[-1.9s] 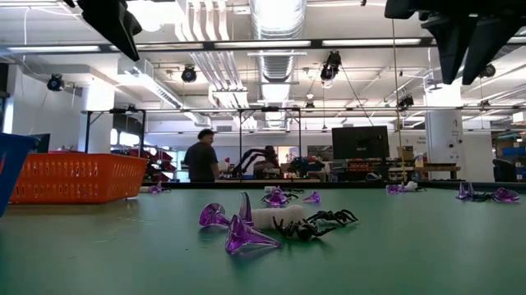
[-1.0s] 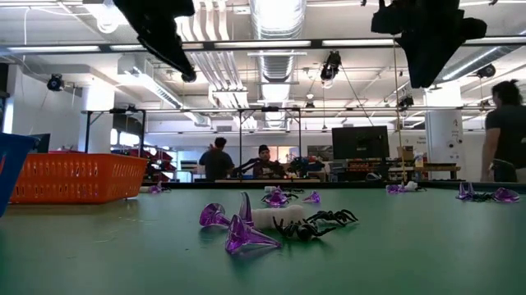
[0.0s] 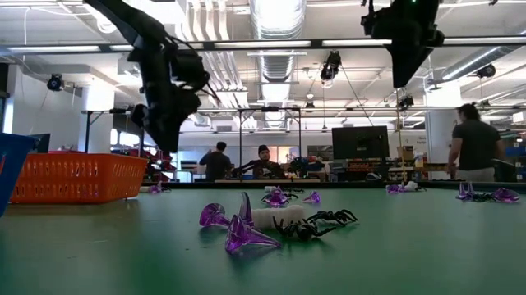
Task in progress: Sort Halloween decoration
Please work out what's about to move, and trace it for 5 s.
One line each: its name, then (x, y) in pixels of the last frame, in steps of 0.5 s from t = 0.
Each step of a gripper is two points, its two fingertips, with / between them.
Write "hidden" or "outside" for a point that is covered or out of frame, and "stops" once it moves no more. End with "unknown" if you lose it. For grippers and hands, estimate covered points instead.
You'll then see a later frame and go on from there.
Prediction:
black plastic spider: (164, 190) (164, 190) (164, 190) (164, 190) (164, 190) (160, 173) (156, 139) (120, 90) (30, 58) hidden hidden
robot's left gripper: (169, 155)/(174, 153) (161, 175)/(169, 174) (161, 186)/(170, 186) (160, 194)/(168, 194) (162, 194)/(163, 194) (155, 175)/(155, 175) (157, 140)/(157, 140) (108, 89)/(108, 89) (1, 52)/(1, 52) outside outside
robot's right gripper: (397, 88)/(400, 88) (389, 89)/(392, 89) (388, 89)/(391, 89) (388, 89)/(391, 89) (385, 89)/(388, 88) (383, 88)/(386, 88) (381, 88)/(384, 88) (381, 88)/(384, 88) (381, 88)/(385, 88) (385, 86)/(391, 88) (388, 82)/(393, 84)

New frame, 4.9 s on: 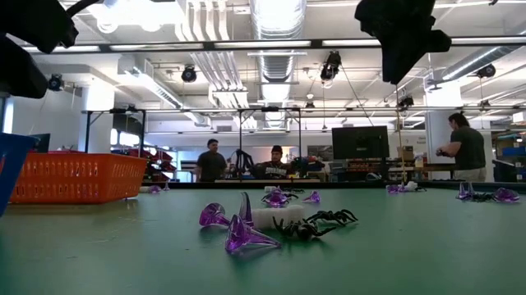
robot's left gripper: outside outside (19, 75)/outside (121, 63)/(118, 62) (113, 70)/(114, 68) (109, 79)/(110, 77) (109, 79)/(110, 77) (110, 79)/(111, 77) (112, 79)/(113, 77) (116, 77)/(117, 75) (116, 77)/(117, 75)
robot's right gripper: (387, 82)/(393, 85) (388, 82)/(394, 84) (385, 87)/(390, 89) (388, 107)/(393, 107) (393, 144)/(400, 143) (404, 174)/(410, 171) (407, 180)/(414, 177) (415, 186)/(422, 184) (414, 188)/(421, 186) (422, 184)/(429, 181) (420, 183)/(424, 180)

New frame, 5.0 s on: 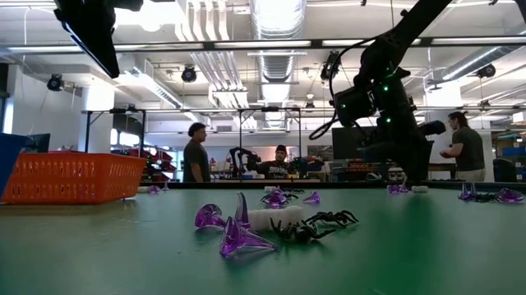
white plastic bone: (420, 189) (420, 189) (420, 189) (420, 189) (421, 189) (421, 189) (423, 183) (416, 151) (423, 136) (444, 163) (464, 190)
robot's right gripper: (420, 183)/(424, 180) (419, 185)/(419, 184) (420, 183)/(419, 182) (423, 186)/(420, 184) (424, 189)/(422, 188) (425, 195)/(425, 194) (430, 184)/(430, 184) (413, 148)/(413, 148) (423, 123)/(423, 123) (495, 95)/(495, 95) (523, 106)/(523, 107)

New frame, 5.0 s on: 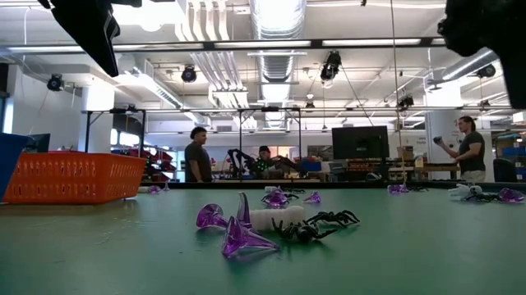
white plastic bone: (464, 190) (464, 190) (464, 190) (466, 190) (464, 183) (461, 143) hidden hidden hidden hidden hidden
robot's left gripper: (115, 75)/(113, 74) (111, 74)/(109, 72) (110, 72)/(108, 69) (111, 71)/(109, 69) (112, 71)/(110, 68) (109, 70)/(107, 67) (110, 70)/(107, 67) (110, 70)/(107, 66) (110, 70)/(107, 66) (122, 66)/(120, 62) (171, 79)/(172, 76)
robot's right gripper: (523, 106)/(523, 107) (465, 141)/(469, 141) (457, 175)/(463, 172) (464, 197)/(468, 191) (464, 188)/(464, 188) (464, 146)/(464, 146) outside outside outside outside (512, 114)/(522, 120)

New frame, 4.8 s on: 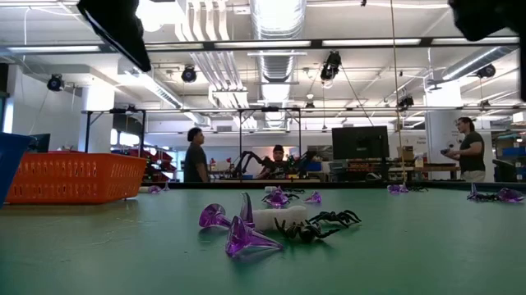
purple translucent ornament: (312, 197) (312, 197) (312, 197) (312, 197) (312, 197) (314, 197) (319, 198) (319, 181) (285, 154) (229, 122) (174, 90)
robot's left gripper: (149, 70)/(148, 65) (195, 112)/(197, 107) (276, 130)/(276, 126) (298, 172)/(300, 170) (311, 190)/(314, 189) (314, 203)/(317, 203) (317, 201)/(317, 201) (308, 178)/(308, 178) (283, 167)/(283, 167) (238, 124)/(238, 124) (171, 81)/(171, 80)
robot's right gripper: outside (515, 126)/outside (509, 111)/(522, 113) (507, 109)/(519, 111) (505, 106)/(519, 108) (503, 103)/(518, 106) (502, 103)/(517, 106) (497, 104)/(511, 107) (497, 104)/(511, 107) (496, 106)/(510, 108) (492, 106)/(506, 108)

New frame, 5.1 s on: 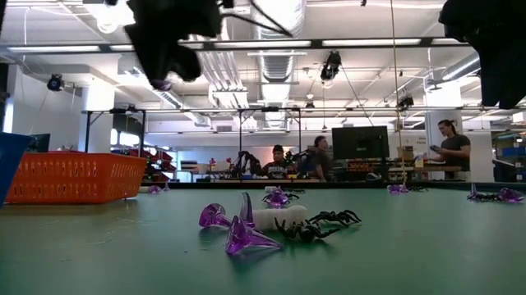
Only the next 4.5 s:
purple translucent ornament: (163, 84) (105, 132) (82, 167) (81, 172) hidden hidden hidden hidden hidden hidden
robot's left gripper: (153, 86)/(153, 86) (87, 138)/(87, 138) (84, 168)/(84, 168) (83, 173)/(82, 172) (98, 158)/(94, 156) (130, 105)/(126, 102) (125, 100)/(121, 98) (112, 104)/(109, 102) stops
robot's right gripper: (492, 106)/(506, 108) (491, 106)/(507, 108) (491, 105)/(506, 108) (491, 105)/(505, 108) (440, 95)/(453, 100) (378, 107)/(391, 111) (317, 106)/(327, 112) (284, 120)/(289, 122) (276, 162)/(279, 162) (281, 169)/(284, 170)

